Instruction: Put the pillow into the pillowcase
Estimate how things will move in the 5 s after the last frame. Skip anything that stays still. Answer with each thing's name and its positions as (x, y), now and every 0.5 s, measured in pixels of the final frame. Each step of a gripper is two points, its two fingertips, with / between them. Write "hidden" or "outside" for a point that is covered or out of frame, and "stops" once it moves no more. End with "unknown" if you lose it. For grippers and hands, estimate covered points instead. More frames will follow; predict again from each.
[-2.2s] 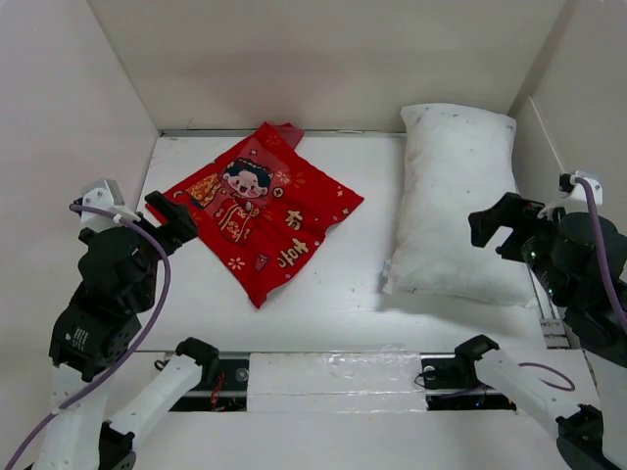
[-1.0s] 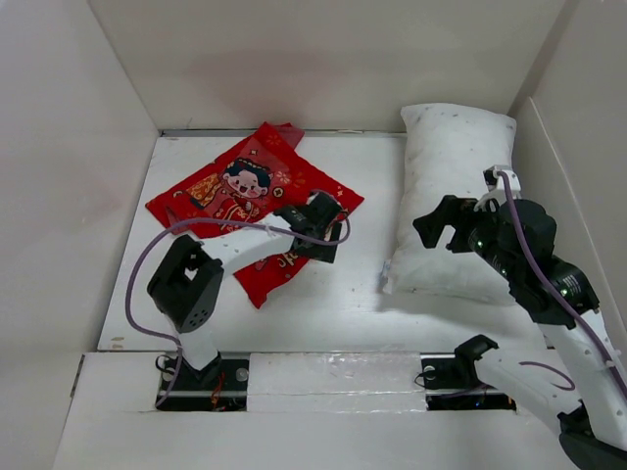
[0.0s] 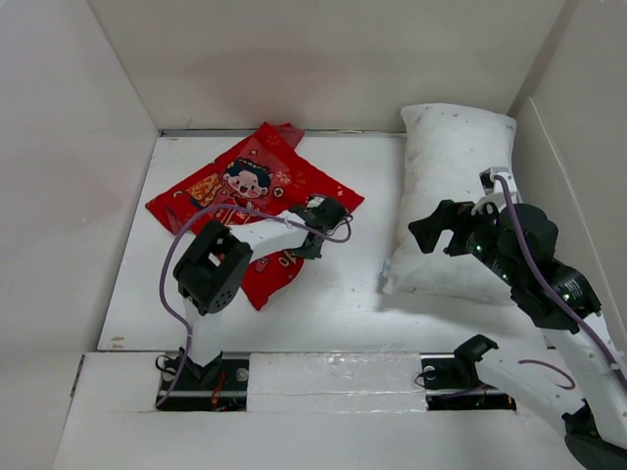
robot's left gripper: (302, 255)/(303, 255) (311, 243)/(316, 244) (317, 244)/(318, 244) (321, 223)/(322, 223) (310, 242)/(327, 246) (306, 253)/(323, 258) (312, 252)/(315, 253) (312, 251)/(316, 252) (313, 245)/(320, 247) (316, 246)/(318, 247) (316, 229)/(317, 230)
robot's right gripper: (410, 222)/(443, 218) (399, 225)/(432, 221) (399, 225)/(432, 221) (391, 206)/(424, 208) (406, 179)/(438, 188) (400, 182)/(430, 189) (397, 183)/(427, 190) (396, 183)/(426, 190) (395, 184)/(425, 191) (394, 184)/(424, 191) (390, 181)/(421, 188)

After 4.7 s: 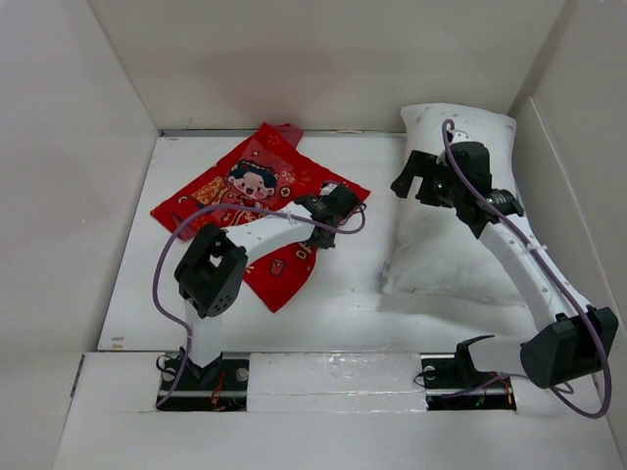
red printed pillowcase: (264, 211) (265, 208) (269, 205) (269, 200) (266, 196) (263, 192) (262, 198) (260, 193) (253, 193) stops
white pillow: (458, 208) (458, 208) (455, 207) (445, 232) (435, 251) (408, 267) (423, 262) (413, 262) (395, 267) (375, 276) (376, 270)
robot's left gripper: (316, 244)/(317, 244) (313, 218)/(314, 218) (301, 185)/(303, 185) (313, 185)/(315, 185) (298, 152)/(300, 152) (297, 144)/(298, 143) (293, 164)/(294, 163) (299, 146)/(300, 146) (308, 150)/(309, 150) (303, 175)/(304, 175) (302, 175)/(303, 175)
robot's right gripper: (392, 185)/(422, 192) (411, 144)/(443, 156) (426, 169)/(435, 172) (434, 188)/(434, 188) (426, 204)/(426, 204) (400, 238)/(400, 238) (403, 220)/(403, 220) (393, 224)/(393, 224) (359, 232)/(359, 232) (337, 233)/(337, 233) (345, 222)/(345, 222)

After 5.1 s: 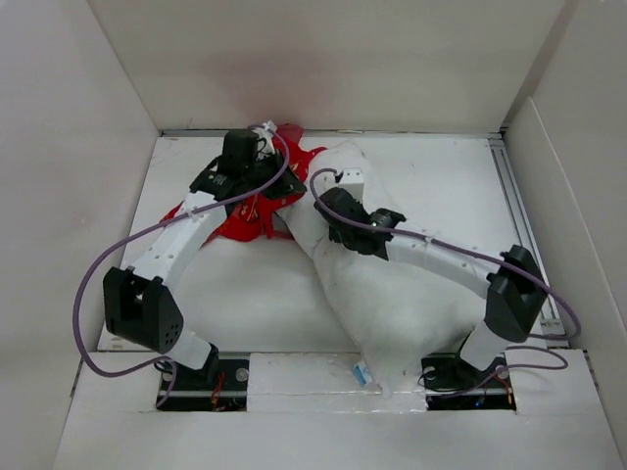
red printed pillowcase: (250, 192) (249, 190) (247, 192) (243, 195) (240, 197) (237, 204) stops
white pillow: (378, 266) (379, 270) (377, 272) (374, 277) (366, 284) (358, 288) (359, 289) (362, 293) (363, 294) (362, 292) (360, 289)
robot's left gripper: (306, 190)/(306, 189) (301, 200)/(302, 200) (293, 200)/(294, 199) (295, 169)/(296, 169) (289, 182)/(290, 182) (270, 196)/(271, 196) (244, 195)/(275, 188) (276, 182)/(304, 184) (295, 198)/(301, 199) (296, 186)/(297, 186) (296, 181)/(297, 181)
robot's right gripper: (338, 225)/(339, 225) (359, 186)/(390, 187) (333, 181)/(344, 182) (327, 192)/(327, 192) (297, 221)/(297, 221) (304, 211)/(304, 211) (308, 210)/(312, 209) (322, 208)/(343, 206) (337, 213)/(357, 212) (313, 206)/(336, 200) (304, 191)/(305, 190)

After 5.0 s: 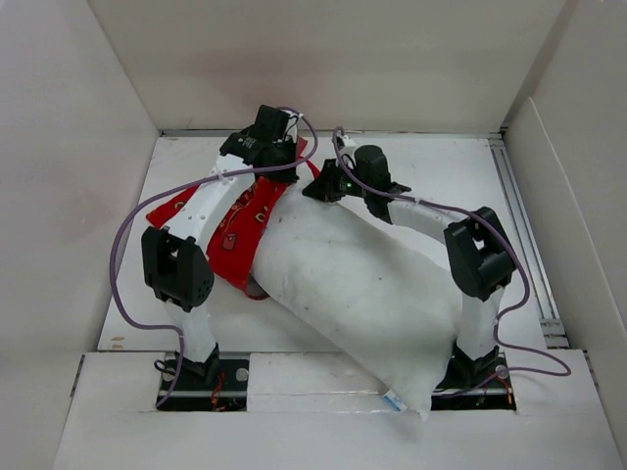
red printed pillowcase: (235, 206) (234, 208) (234, 209) (240, 205) (256, 196) (269, 194) (273, 191) (272, 193) (268, 187) (274, 191) (271, 192)
white pillow: (360, 289) (360, 295) (356, 299) (359, 295) (370, 281) (377, 279) (381, 281) (379, 277) (378, 261) (420, 223) (399, 228)
robot's left gripper: (296, 181)/(297, 181) (298, 171)/(299, 171) (298, 162)/(299, 162) (295, 167)/(296, 167) (301, 186)/(302, 186) (338, 181)/(339, 180) (334, 182)/(335, 181) (322, 154)/(323, 154) (330, 182)/(331, 182) (363, 164)/(364, 164) (352, 174)/(355, 172)
robot's right gripper: (304, 191)/(305, 190) (300, 209)/(300, 209) (280, 226)/(280, 226) (295, 204)/(295, 204) (332, 172)/(332, 172) (341, 166)/(349, 168) (361, 173)/(389, 174) (331, 245)/(360, 239) (345, 201)/(345, 200) (363, 175)/(363, 175) (359, 192)/(363, 192)

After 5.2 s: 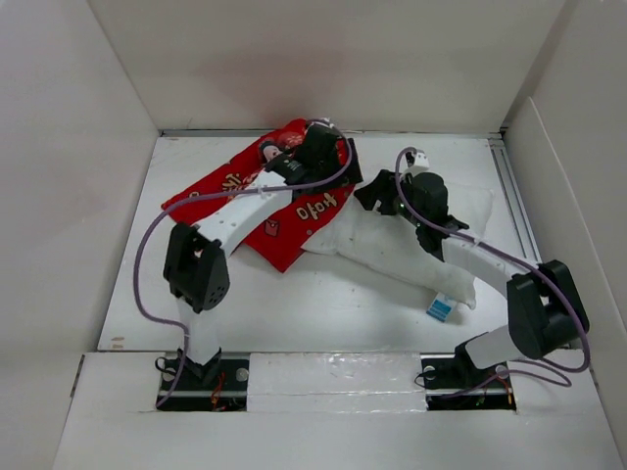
red printed pillowcase: (269, 193) (269, 193) (268, 193) (268, 192) (265, 187) (250, 184) (260, 203) (237, 209) (227, 208) (225, 206) (227, 201)
white pillow: (389, 231) (389, 231) (389, 231) (389, 231) (391, 228) (380, 222) (417, 182) (392, 200) (379, 207) (377, 198) (374, 182)
robot's left gripper: (326, 184)/(359, 176) (267, 232)/(302, 224) (269, 246)/(301, 239) (284, 247)/(291, 246) (288, 222)/(289, 221) (305, 202)/(306, 202) (357, 199)/(358, 199) (345, 192)/(346, 191) (313, 191)/(314, 190) (314, 188)/(315, 188) (326, 186)/(327, 186)
robot's right gripper: (357, 191)/(375, 193) (374, 193)/(395, 197) (366, 203)/(387, 202) (360, 207)/(383, 203) (346, 213)/(378, 204) (327, 211)/(327, 211) (380, 144)/(380, 144) (351, 201)/(351, 201) (341, 216)/(368, 205) (323, 240)/(352, 225) (338, 192)/(338, 192)

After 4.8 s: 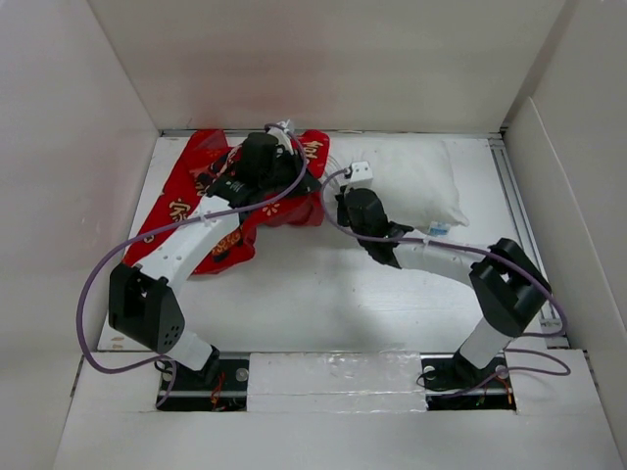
red printed pillowcase: (225, 202) (233, 203) (240, 204) (238, 199) (231, 211) (225, 225) (225, 234) (227, 235) (228, 232) (239, 197) (250, 164)
white pillow: (374, 183) (378, 182) (379, 190) (360, 196) (346, 192) (341, 190) (333, 195) (338, 197) (341, 198) (338, 203) (334, 208)
robot's left gripper: (321, 186)/(321, 186) (360, 195)/(361, 195) (362, 186)/(363, 185) (361, 180)/(362, 180) (342, 242)/(342, 242) (336, 225)/(353, 225) (286, 205)/(322, 200) (273, 160)/(304, 149) (303, 157)/(304, 157) (344, 155)/(345, 155) (368, 154)/(369, 154)
robot's right gripper: (341, 200)/(341, 200) (350, 176)/(350, 176) (333, 212)/(333, 212) (317, 197)/(317, 197) (306, 214)/(306, 214) (311, 230)/(318, 224) (349, 210)/(375, 207) (344, 140)/(376, 139) (368, 180)/(393, 182) (362, 211)/(362, 211) (352, 208)/(354, 207)

